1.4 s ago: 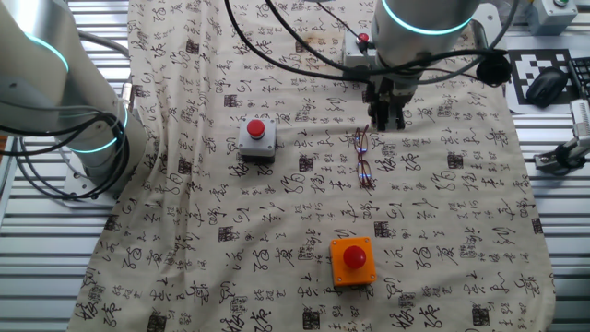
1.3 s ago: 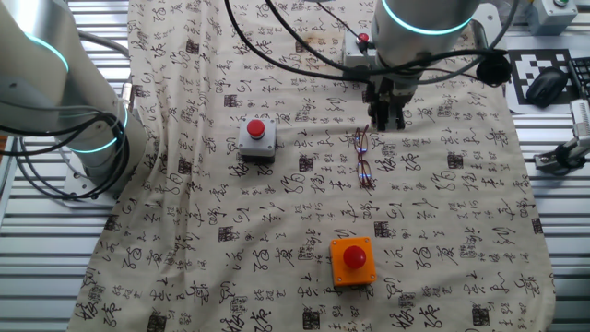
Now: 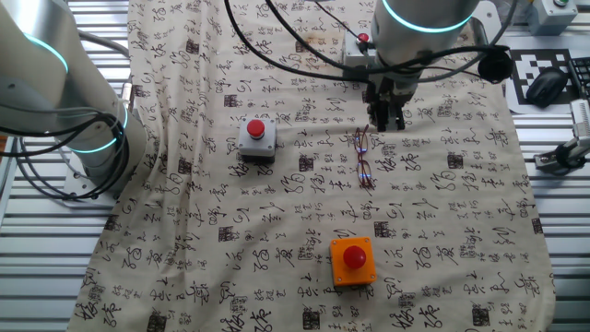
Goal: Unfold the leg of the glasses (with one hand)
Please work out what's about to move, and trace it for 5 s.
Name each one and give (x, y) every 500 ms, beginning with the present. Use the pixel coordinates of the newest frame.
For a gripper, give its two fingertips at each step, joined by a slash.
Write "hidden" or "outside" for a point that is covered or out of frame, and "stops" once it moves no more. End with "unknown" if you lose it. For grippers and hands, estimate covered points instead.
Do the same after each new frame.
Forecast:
gripper: (374, 122)/(374, 122) (371, 123)/(371, 123) (372, 119)/(372, 119) (371, 118)/(371, 118) (371, 116)/(371, 116) (370, 113)/(370, 113) (370, 110)/(370, 110) (370, 107)/(370, 107) (370, 107)/(370, 107) (371, 113)/(378, 117) (376, 131)/(385, 136)

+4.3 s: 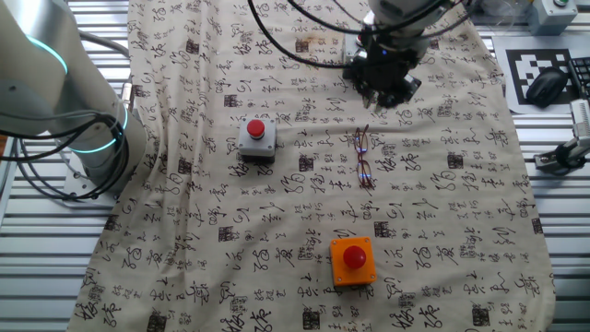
gripper: (370, 108)/(374, 110) (375, 126)/(384, 131) (375, 130)/(384, 135) (376, 130)/(385, 135) (375, 130)/(384, 135) (371, 130)/(380, 135) (360, 130)/(368, 136) (360, 131)/(368, 136) (361, 132)/(369, 137) stops

